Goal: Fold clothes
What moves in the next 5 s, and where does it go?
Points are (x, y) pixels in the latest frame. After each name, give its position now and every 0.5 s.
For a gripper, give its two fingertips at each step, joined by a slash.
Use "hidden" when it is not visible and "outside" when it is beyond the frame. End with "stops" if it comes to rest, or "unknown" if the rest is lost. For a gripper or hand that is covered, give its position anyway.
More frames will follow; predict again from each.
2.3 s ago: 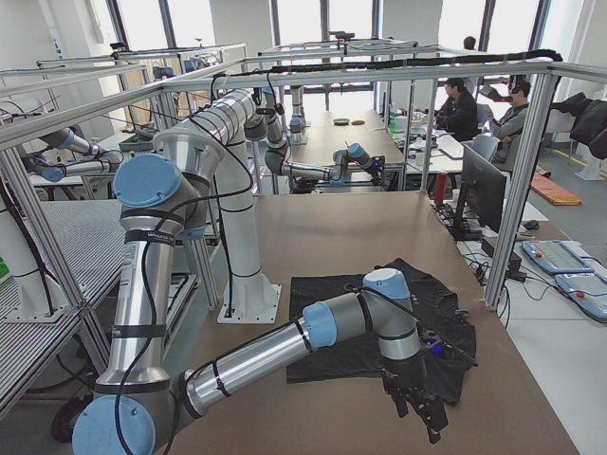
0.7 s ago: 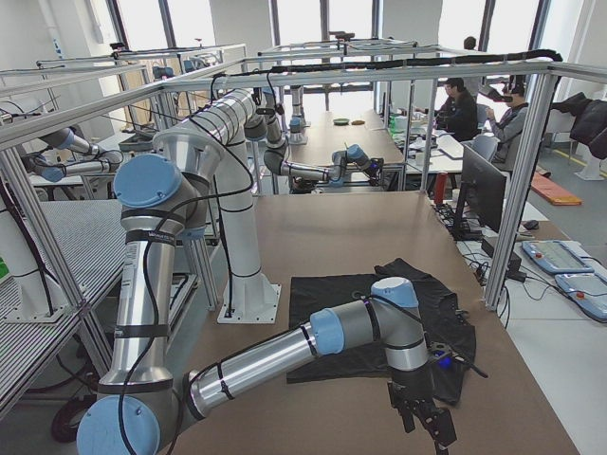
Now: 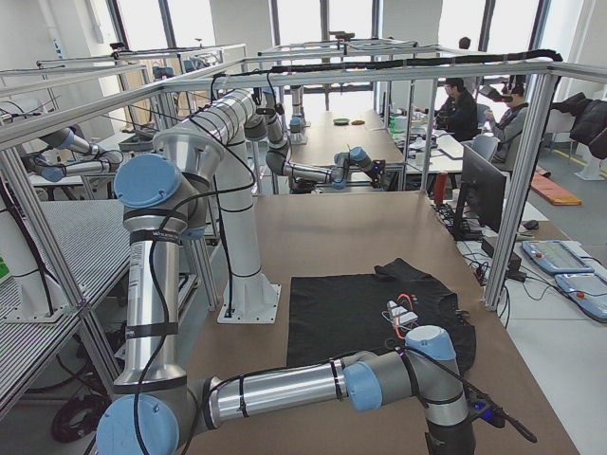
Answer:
left gripper: (377, 185)/(382, 183) (381, 186)/(386, 185) (387, 193)/(391, 193) (392, 200)/(396, 203) (403, 214)/(406, 217) (414, 228)/(417, 231) (417, 232)/(420, 234) stops
right gripper: outside outside outside (469, 436)/(490, 453) (461, 415)/(479, 434) (452, 391)/(466, 411) (450, 387)/(463, 406) (449, 391)/(461, 407) (448, 396)/(459, 410) (448, 395)/(457, 405) (450, 384)/(454, 388)

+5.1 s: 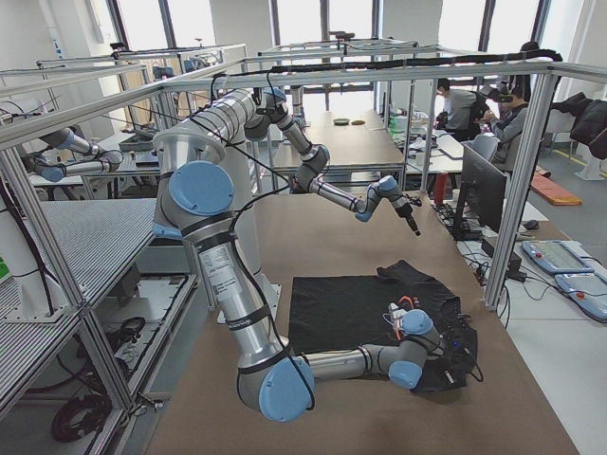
left gripper: (416, 233)/(419, 236) (416, 233)/(419, 236) (416, 234)/(419, 236) (417, 234)/(420, 237) (417, 235)/(421, 238) (417, 235)/(421, 238) (416, 237)/(420, 240) (410, 246)/(413, 249) (405, 252)/(408, 256) (401, 258)/(404, 261) (398, 262)/(401, 265)
right gripper: (451, 381)/(453, 383) (444, 352)/(447, 354) (433, 331)/(436, 333) (422, 325)/(425, 327) (423, 321)/(426, 323) (425, 321)/(428, 323) (424, 318)/(433, 327) stops

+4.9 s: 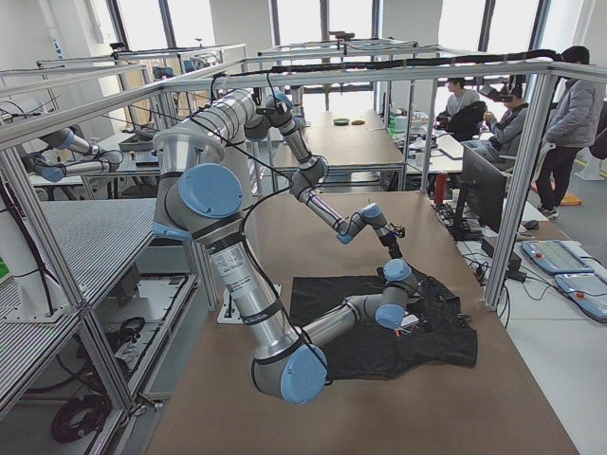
left gripper: (398, 262)/(401, 265) (399, 262)/(401, 265) (399, 263)/(401, 264) (402, 264)/(404, 265) (405, 266)/(407, 266) (408, 268)/(410, 268) (411, 274)/(413, 274) (415, 281)/(417, 281) (420, 281)/(423, 284) (408, 268)/(412, 273) (385, 249)/(389, 253)
right gripper: (422, 319)/(432, 332) (422, 319)/(432, 332) (422, 319)/(432, 332) (421, 320)/(431, 332) (420, 321)/(430, 333) (419, 321)/(429, 333) (419, 321)/(428, 334) (418, 321)/(428, 334) (418, 321)/(428, 334) (407, 320)/(414, 332) (388, 317)/(394, 330)

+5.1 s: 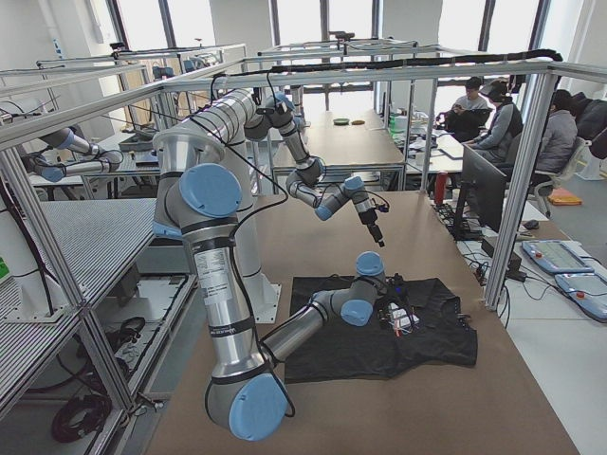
left gripper: (379, 244)/(383, 247) (364, 244)/(367, 247) (350, 251)/(354, 254) (343, 253)/(346, 257) (341, 252)/(344, 255) (341, 251)/(344, 254) (340, 250)/(343, 253) (338, 251)/(341, 254) (333, 253)/(336, 256) (329, 255)/(332, 259) (319, 260)/(322, 264)
right gripper: (383, 317)/(388, 330) (352, 321)/(356, 335) (323, 338)/(325, 354) (303, 359)/(304, 376) (295, 368)/(296, 385) (291, 371)/(291, 388) (288, 373)/(288, 390) (288, 374)/(288, 388) (288, 376)/(288, 386) stops

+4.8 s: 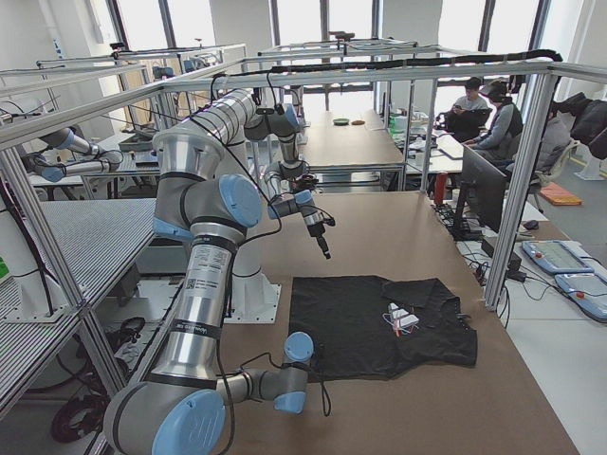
black printed T-shirt: (379, 326) (379, 326) (379, 326) (379, 326) (379, 326) (379, 326) (377, 325) (366, 319) (356, 314) (346, 309) (343, 307)
left gripper: (326, 256)/(329, 260) (310, 265)/(313, 270) (296, 274)/(298, 279) (295, 275)/(296, 279) (293, 276)/(295, 280) (293, 277)/(295, 279) (292, 275)/(294, 275) (290, 261)/(292, 261) (288, 246)/(290, 246) (287, 233)/(289, 233) (289, 229)/(291, 229)
right gripper: (288, 379)/(289, 382) (288, 379)/(289, 382) (288, 379)/(289, 382) (288, 379)/(289, 382) (288, 379)/(289, 382) (288, 379)/(289, 382) (287, 372)/(288, 374) (280, 343)/(282, 345) (273, 315)/(275, 316) (269, 291)/(272, 291) (278, 292)/(281, 292)

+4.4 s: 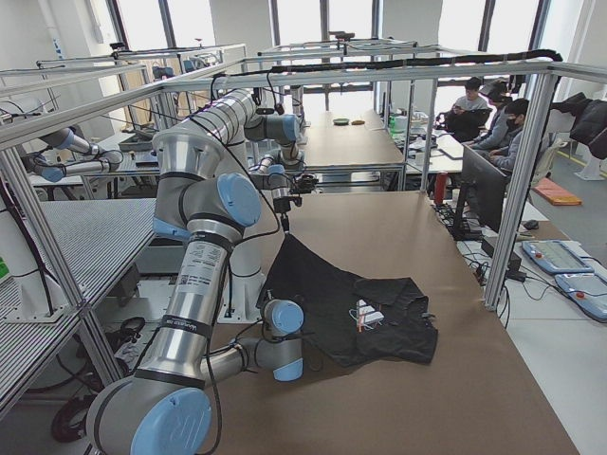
black printed T-shirt: (347, 309) (343, 307) (340, 305) (346, 306) (354, 309) (362, 311) (364, 312) stops
left gripper: (286, 234)/(288, 234) (288, 230)/(290, 230) (292, 226)/(293, 226) (307, 227)/(309, 227) (323, 229)/(325, 229) (339, 231)/(341, 231) (350, 236)/(352, 236) (362, 241)/(363, 241) (368, 244)/(370, 244) (372, 246)/(374, 246) (375, 245)/(377, 245)
right gripper: (267, 291)/(270, 291) (277, 292)/(280, 292) (287, 293)/(290, 293) (308, 293)/(311, 293) (323, 299)/(326, 299) (338, 306)/(341, 306) (351, 314)/(354, 314) (363, 322)/(366, 322) (375, 322)/(378, 322) (386, 317)/(389, 318) (389, 318)/(392, 319)

